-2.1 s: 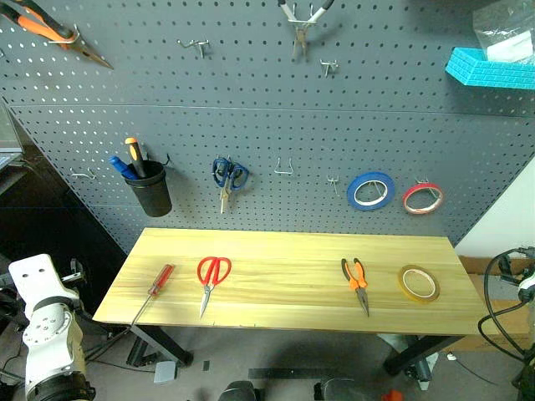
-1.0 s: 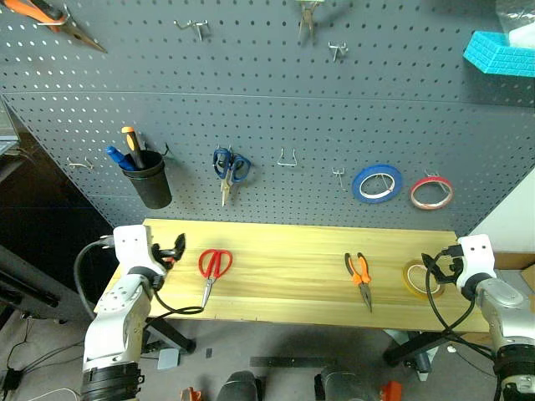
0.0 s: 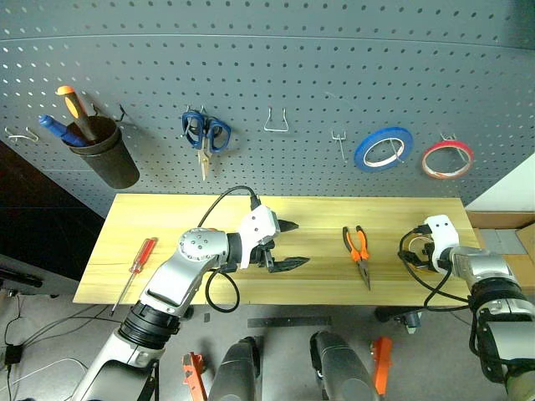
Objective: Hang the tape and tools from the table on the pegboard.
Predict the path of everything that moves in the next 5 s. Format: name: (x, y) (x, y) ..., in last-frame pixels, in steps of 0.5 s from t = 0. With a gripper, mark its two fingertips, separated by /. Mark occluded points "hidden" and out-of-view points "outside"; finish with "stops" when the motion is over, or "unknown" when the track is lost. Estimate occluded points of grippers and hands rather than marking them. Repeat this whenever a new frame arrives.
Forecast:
yellow tape roll: (423, 251) (423, 248) (421, 225) (374, 164) (356, 161) (338, 157) (327, 155) (326, 155) (326, 154) (324, 153) hidden
orange and black pliers: (359, 254) (357, 254) (356, 252) (354, 251) (353, 250) (352, 250) (352, 250) (351, 248) (352, 245) (347, 226) (316, 150)
red-handled scissors: (203, 251) (200, 251) (198, 251) (196, 251) stops
left gripper: (299, 226)/(310, 259) (293, 226)/(304, 261) (277, 208)/(292, 241) (253, 187)/(274, 215) (248, 190)/(267, 219) (244, 194)/(261, 222) (243, 196)/(258, 224) (243, 197)/(259, 226) (240, 198)/(257, 225) (217, 196)/(238, 219) (179, 175)/(207, 195)
right gripper: (401, 254)/(428, 246) (404, 253)/(422, 249) (401, 245)/(409, 238) (353, 198)/(362, 188) (345, 215)/(364, 206) (338, 233)/(367, 223) (334, 244)/(368, 237) (338, 249)/(363, 246) (344, 247)/(357, 245) (341, 231)/(352, 229) (311, 165)/(324, 161)

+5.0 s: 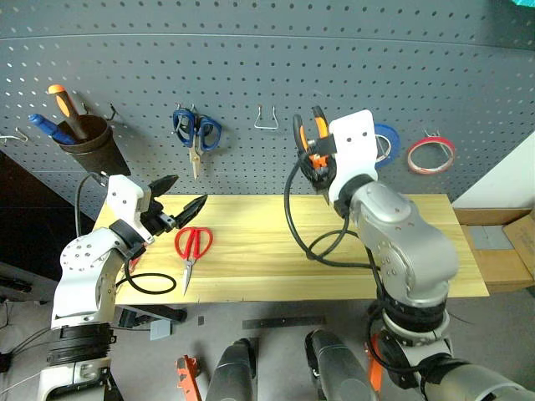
yellow tape roll: hidden (327, 165) hidden (336, 167) (340, 168) (342, 169) (340, 170) (336, 169) stops
orange and black pliers: (316, 150) (275, 89) (259, 69) (256, 88) (272, 100) (281, 113) (286, 128) (283, 127) (283, 126) (280, 125) (278, 124)
red-handled scissors: (192, 251) (197, 256) (199, 255) (202, 254) (205, 253) (207, 252) (208, 253) (206, 254) (205, 254) (201, 252) (195, 246)
red-handled screwdriver: (130, 269) (136, 270) (140, 267) (145, 264) (149, 262) (151, 261) hidden hidden (144, 266) (142, 267) (140, 269)
left gripper: (179, 175)/(207, 195) (181, 169)/(211, 189) (190, 159)/(221, 181) (203, 149)/(233, 170) (208, 149)/(239, 170) (210, 151)/(240, 171) (201, 172)/(232, 188) (168, 242)/(203, 247) (175, 262)/(202, 264) (185, 263)/(197, 265) (185, 259)/(192, 262)
right gripper: (311, 165)/(324, 161) (269, 104)/(282, 101) (254, 86)/(267, 82) (253, 104)/(265, 100) (268, 116)/(280, 113) (273, 134)/(297, 127) (268, 170)/(309, 156) (246, 228)/(277, 207) (242, 249)/(269, 226) (245, 246)/(271, 223) (258, 242)/(281, 214)

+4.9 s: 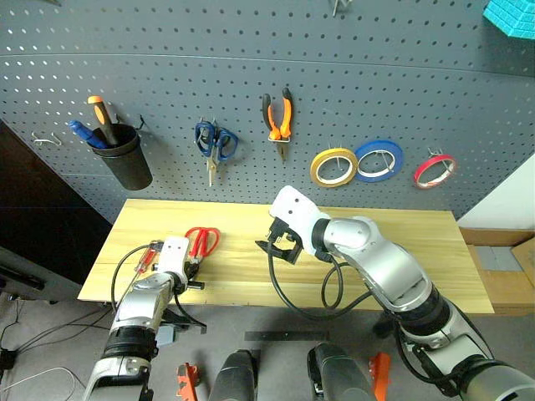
yellow tape roll: (334, 167) (333, 165) (333, 165) (334, 165) (333, 165) (330, 160) (331, 151) (331, 147) (333, 147) stops
orange and black pliers: (278, 124) (276, 122) (277, 122) (277, 121) (276, 121) (272, 115) (269, 104) (266, 99) (267, 98) (267, 98) (271, 99)
red-handled scissors: (198, 250) (185, 231) (197, 197) (210, 164) (206, 154) (197, 147) (193, 138) (190, 134) stops
red-handled screwdriver: (140, 270) (140, 268) (140, 268) (141, 267) hidden (135, 267) (127, 265) (123, 263) (131, 255) (142, 211) (108, 110)
left gripper: (187, 262)/(195, 265) (174, 247)/(182, 250) (184, 213)/(192, 216) (194, 179)/(202, 183) (182, 177)/(205, 192) (136, 224)/(170, 230) (125, 235)/(159, 239) (130, 240)/(147, 244) (133, 234)/(145, 237) (137, 190)/(152, 192) (91, 83)/(114, 86)
right gripper: (255, 241)/(279, 217) (268, 242)/(288, 201) (266, 229)/(287, 185) (264, 215)/(285, 169) (261, 213)/(284, 167) (243, 232)/(269, 203) (223, 239)/(247, 213) (214, 244)/(237, 216) (218, 234)/(241, 206) (222, 217)/(246, 176) (219, 205)/(241, 159)

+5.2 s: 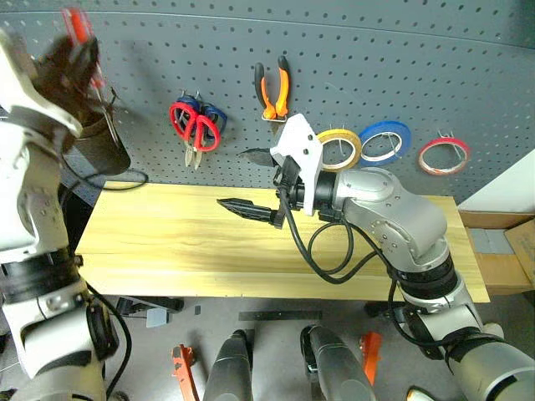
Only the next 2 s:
yellow tape roll: (336, 150) (334, 155) (333, 159) (333, 164) (321, 170)
orange and black pliers: (273, 100) (274, 108) (275, 113) (277, 121) (267, 132)
red-handled scissors: (195, 132) (201, 139) (205, 143) (209, 148) (203, 158)
red-handled screwdriver: (90, 65) (62, 59) (84, 115) (124, 134) (125, 147)
left gripper: (68, 35)/(94, 38) (21, 7)/(49, 7) (16, 27)/(57, 28) (73, 33)/(134, 44) (206, 171)/(242, 184)
right gripper: (217, 200)/(238, 154) (212, 182)/(235, 137) (204, 168)/(230, 119) (234, 184)/(261, 138) (299, 230)/(325, 200)

